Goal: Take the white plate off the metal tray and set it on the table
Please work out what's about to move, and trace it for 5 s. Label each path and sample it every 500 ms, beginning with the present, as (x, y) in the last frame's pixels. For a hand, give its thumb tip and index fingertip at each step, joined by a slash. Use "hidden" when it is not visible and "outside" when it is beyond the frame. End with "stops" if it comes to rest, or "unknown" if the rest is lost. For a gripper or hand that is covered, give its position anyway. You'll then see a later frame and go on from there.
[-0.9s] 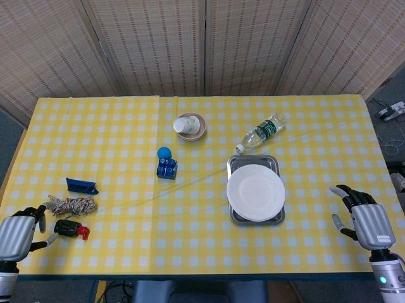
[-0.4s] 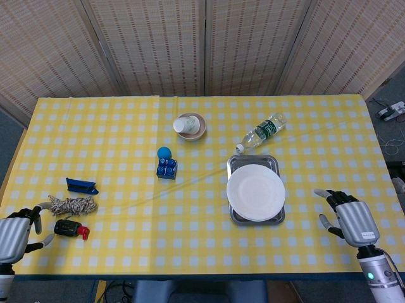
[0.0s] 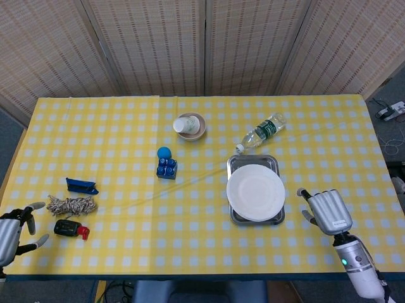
white plate: (256, 193) (256, 193) (256, 193) (256, 193) (255, 191) (252, 186) (250, 184) (249, 187) (227, 195) (203, 198) (192, 199)
left robot hand: (48, 235)/(45, 204) (40, 235)/(35, 203) (41, 235)/(36, 203) (40, 234)/(34, 203) (39, 234)/(33, 203) (40, 235)/(35, 203) (40, 235)/(35, 203) (41, 235)/(35, 203) (39, 234)/(33, 202) (34, 233)/(28, 202) (28, 233)/(22, 205)
right robot hand: (303, 211)/(299, 193) (282, 213)/(276, 195) (275, 214)/(271, 199) (271, 211)/(268, 198) (270, 211)/(266, 198) (266, 207)/(262, 196) (263, 206)/(259, 195) (258, 202)/(255, 193) (235, 204)/(231, 195) (212, 204)/(207, 196) (200, 203)/(194, 191)

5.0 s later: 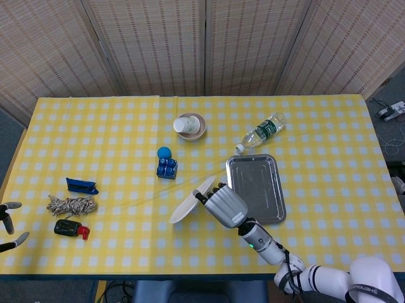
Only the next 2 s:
white plate: (192, 199) (196, 203) (203, 213) (197, 213) (194, 214)
right robot hand: (200, 203)/(194, 191) (204, 210)/(185, 189) (213, 221)/(198, 199) (204, 224)/(189, 204) (218, 233)/(197, 208)

